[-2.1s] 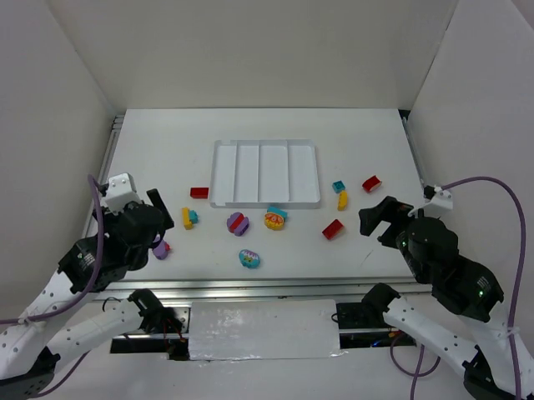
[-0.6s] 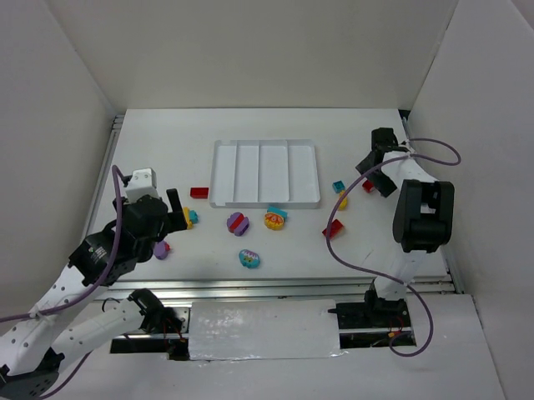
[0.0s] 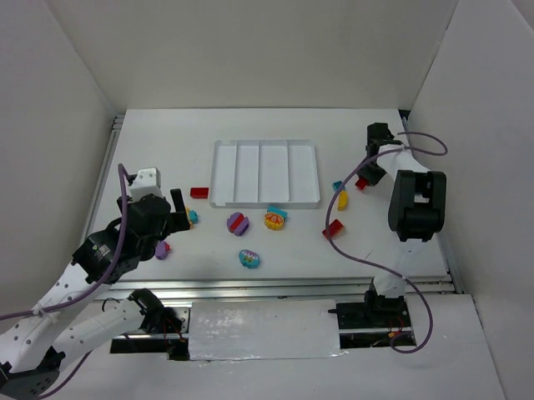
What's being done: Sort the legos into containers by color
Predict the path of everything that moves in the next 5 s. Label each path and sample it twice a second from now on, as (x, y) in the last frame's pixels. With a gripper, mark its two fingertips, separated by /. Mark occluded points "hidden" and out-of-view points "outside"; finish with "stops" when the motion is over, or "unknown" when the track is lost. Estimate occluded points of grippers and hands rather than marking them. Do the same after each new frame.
red rounded brick: (364, 182) (301, 149) (298, 168) stops
red rectangular brick: (333, 229) (333, 229) (333, 229) (333, 229) (332, 229) (318, 236) (291, 252) (276, 257) (268, 253) (270, 242) (286, 203)
small yellow square brick: hidden hidden hidden hidden hidden hidden (273, 252) (266, 253) (257, 249) (248, 245) hidden
robot's left gripper: (150, 213)/(184, 208) (149, 213)/(183, 208) (152, 213)/(186, 210) (153, 212)/(187, 209) (158, 212)/(191, 211) (162, 214)/(195, 213) (236, 223)/(249, 239) (255, 240)/(258, 259) (263, 247)/(264, 255) (254, 244)/(256, 254) (217, 216)/(227, 220)
robot's right gripper: (362, 177)/(369, 183) (295, 144)/(305, 146) (290, 163)/(316, 166) (321, 214)/(346, 226) (325, 222)/(344, 233) (317, 219)/(327, 224) (280, 253)/(280, 245) (273, 262)/(269, 252) (264, 260)/(261, 251) (270, 245)/(269, 236) (286, 175)/(296, 176)

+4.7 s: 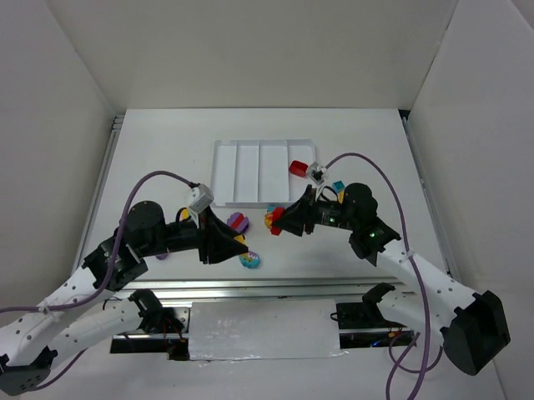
red rectangular brick: (277, 221) (294, 187) (299, 187) (299, 189) (299, 189) (299, 189) (299, 189) (299, 189) (299, 189) (299, 189) hidden
small yellow square brick: (239, 241) hidden hidden hidden (270, 156) stops
yellow curved brick: (342, 200) (342, 200) (342, 200) (342, 200) (342, 200) hidden (342, 200) (332, 192) (298, 166) (276, 164) (272, 173)
robot's left gripper: (244, 237)/(248, 247) (199, 220)/(212, 223) (207, 216)/(219, 217) (250, 160)/(261, 159) (267, 147)/(283, 148) (244, 153)/(270, 153) (233, 180)/(261, 184) (201, 194)/(230, 198) (162, 209)/(195, 210) stops
robot's right gripper: (273, 220)/(276, 215) (293, 175)/(303, 177) (291, 176)/(314, 180) (318, 171)/(342, 182) (319, 195)/(343, 205) (329, 197)/(353, 209) (337, 190)/(355, 199) (340, 199)/(343, 200) (314, 172)/(320, 174) (270, 160)/(282, 161) (262, 180)/(288, 178)

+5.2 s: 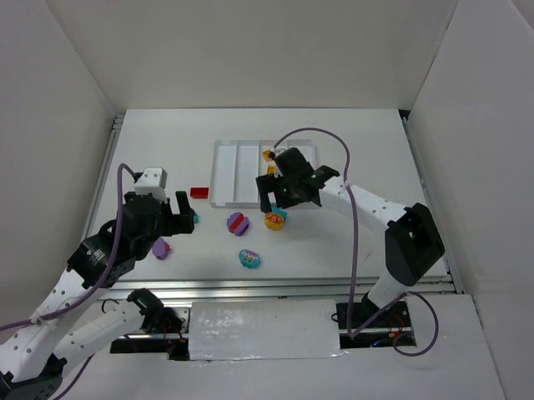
yellow oval brick with orange print: (274, 221) (274, 221) (274, 224) (276, 240) (271, 238) (264, 237) (260, 240) (258, 238) (261, 235) (254, 225) (260, 234)
teal rectangular brick: (277, 212) (277, 212) (279, 216) (282, 232) (278, 230) (269, 226) (266, 228) (264, 226) (263, 223) (258, 214) (266, 223)
robot's left gripper: (161, 210)/(194, 210) (167, 211)/(199, 213) (170, 211)/(202, 214) (170, 211)/(202, 214) (196, 215)/(222, 219) (240, 228)/(257, 225) (249, 233)/(263, 227) (256, 234)/(262, 230) (253, 231)/(260, 229) (246, 219)/(254, 219) (259, 228)/(262, 235)
robot's right gripper: (263, 208)/(288, 201) (268, 222)/(290, 209) (265, 222)/(280, 211) (266, 236)/(280, 226) (264, 230)/(279, 221) (257, 234)/(270, 220) (255, 239)/(266, 223) (253, 236)/(265, 220) (246, 239)/(264, 217) (257, 231)/(274, 210) (274, 236)/(281, 215)

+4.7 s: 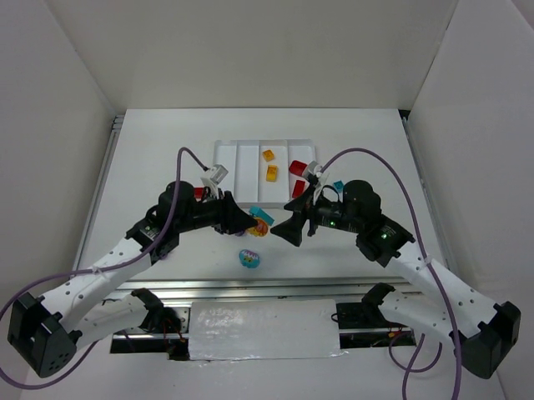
yellow oval brick with orange print: (257, 227) (262, 240) (263, 241) (250, 226) (236, 212) (223, 197) (258, 184) (275, 183) (274, 186) stops
teal rectangular brick: (262, 215) (269, 229) (280, 217) (271, 200) (261, 184) (251, 168) hidden hidden (251, 168) stops
robot's left gripper: (250, 219)/(257, 222) (262, 237)/(262, 245) (258, 231)/(261, 238) (201, 207)/(212, 209) (180, 210)/(193, 210) (208, 194)/(220, 193) (264, 170)/(274, 170) (259, 178)/(284, 178) (207, 167)/(236, 164) (173, 202)/(205, 202) (168, 204)/(200, 205)
robot's right gripper: (271, 227)/(284, 206) (274, 243)/(275, 226) (280, 220)/(283, 213) (254, 155)/(263, 156) (242, 161)/(250, 162) (248, 151)/(273, 154) (316, 164)/(343, 173) (318, 177)/(344, 187) (328, 180)/(351, 194) (331, 175)/(350, 188) (334, 181)/(345, 188)

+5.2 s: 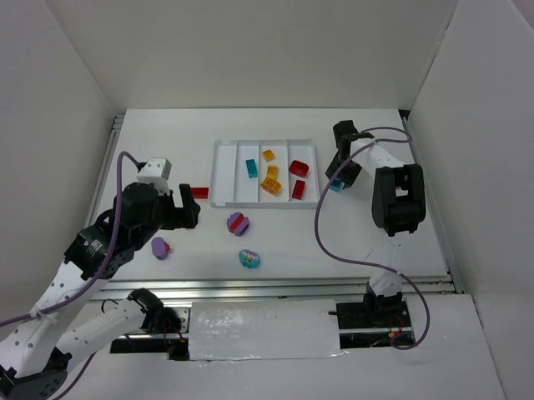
small teal square brick: (336, 185) (338, 186) (339, 188) hidden (248, 187) (249, 188) (249, 188) hidden (249, 188) stops
teal oval printed brick: (249, 258) (249, 258) (249, 258) (249, 258) (249, 258) (249, 258) (249, 258) hidden (251, 159) (248, 162) (246, 165)
robot's left gripper: (167, 204)/(199, 206) (169, 205)/(201, 207) (150, 205)/(183, 201) (144, 206)/(176, 199) stops
robot's right gripper: (334, 181)/(345, 187) (336, 185)/(343, 188) (322, 180)/(331, 184) (246, 170)/(257, 171) (236, 179)/(260, 179) (231, 253)/(249, 234) (240, 261)/(247, 250) (232, 252)/(240, 240) (243, 150)/(255, 149) (242, 157)/(254, 156) (239, 155)/(251, 156)

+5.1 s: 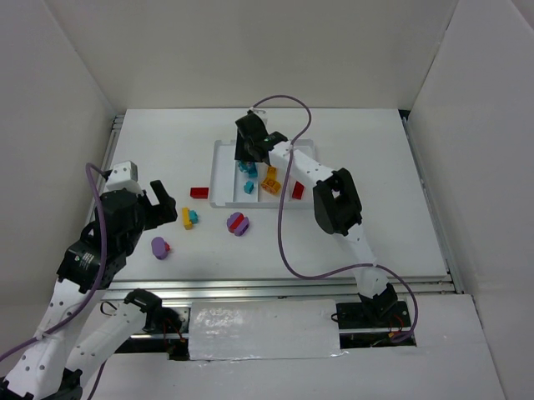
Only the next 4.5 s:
long yellow brick: (186, 218) (186, 218) (186, 218) (186, 218) (186, 220) (195, 220) (220, 212) (233, 225) (244, 225) (255, 224)
small teal square brick: (194, 217) (194, 217) (194, 217) (194, 217) (193, 218) (201, 220) (228, 218) (239, 231) (250, 232) (261, 233)
robot's left gripper: (142, 206)/(174, 199) (142, 206)/(174, 199) (156, 209)/(187, 201) (177, 219)/(204, 208) (178, 220)/(200, 209) (180, 226)/(194, 219) (221, 213)/(233, 216) (235, 225)/(245, 235) (235, 227)/(244, 238) (237, 216)/(253, 233)
robot's right gripper: (239, 156)/(251, 157) (234, 157)/(252, 159) (243, 163)/(266, 164) (257, 208)/(280, 205) (254, 220)/(276, 214) (255, 225)/(277, 219) (245, 219)/(264, 219) (231, 218)/(250, 219) (230, 229)/(239, 229) (251, 223)/(257, 218)

